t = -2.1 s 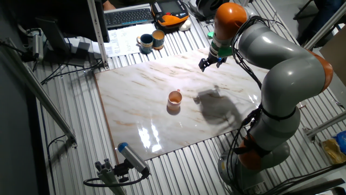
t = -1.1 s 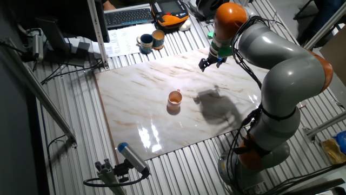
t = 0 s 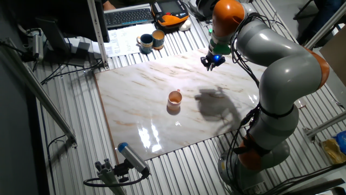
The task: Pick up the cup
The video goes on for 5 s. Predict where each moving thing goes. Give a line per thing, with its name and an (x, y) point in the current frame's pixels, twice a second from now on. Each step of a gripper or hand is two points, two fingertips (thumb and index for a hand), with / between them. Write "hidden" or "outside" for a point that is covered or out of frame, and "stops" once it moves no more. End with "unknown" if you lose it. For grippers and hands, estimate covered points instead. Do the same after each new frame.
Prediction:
gripper: (206, 69)/(210, 69) (208, 69)/(208, 69) (207, 69)/(207, 69) (207, 69)/(207, 69) (207, 69)/(207, 69) (207, 69)/(207, 69) (203, 71)/(203, 71) (200, 74)/(200, 74) (195, 80)/(195, 80) (190, 82)/(190, 82) (187, 83)/(187, 83)

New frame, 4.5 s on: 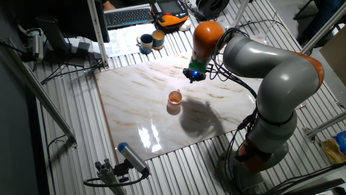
gripper: (191, 81)/(191, 81) (187, 83)/(187, 83) (186, 84)/(186, 84) (185, 85)/(185, 85) (186, 84)/(186, 84) (186, 84)/(186, 84) (185, 84)/(185, 84) (185, 84)/(185, 84) (185, 84)/(185, 84) (181, 83)/(181, 83) (181, 82)/(181, 82)

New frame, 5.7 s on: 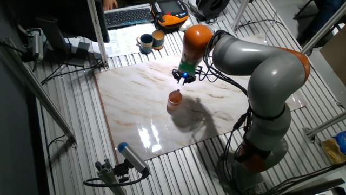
gripper: (179, 82)/(182, 83) (178, 82)/(182, 84) (177, 83)/(181, 84) (176, 83)/(180, 85) (176, 83)/(181, 85) (174, 86)/(181, 89) (175, 86)/(183, 89) (175, 87)/(183, 90) stops

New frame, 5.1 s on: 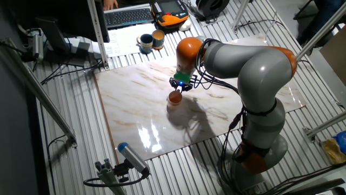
pink cup: (175, 99) (175, 99) (175, 99) (176, 99) (180, 96) (183, 94) (188, 91) (192, 90) (194, 91) stops
gripper: (175, 90)/(181, 91) (176, 90)/(180, 92) (176, 90)/(180, 92) (177, 91)/(179, 91) (178, 89)/(180, 90) (184, 84)/(186, 85) (189, 82)/(192, 83) (196, 82)/(198, 83) (198, 83)/(200, 84) stops

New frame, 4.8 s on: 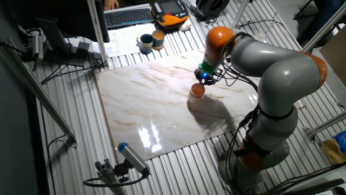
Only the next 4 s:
hand: (118, 7)/(113, 9) (118, 7)/(113, 9) (118, 7)/(114, 9) (118, 7)/(114, 9) (119, 7)/(114, 9) (119, 7)/(114, 9) (125, 5)/(121, 7) (136, 3)/(134, 8) (143, 5)/(142, 12)

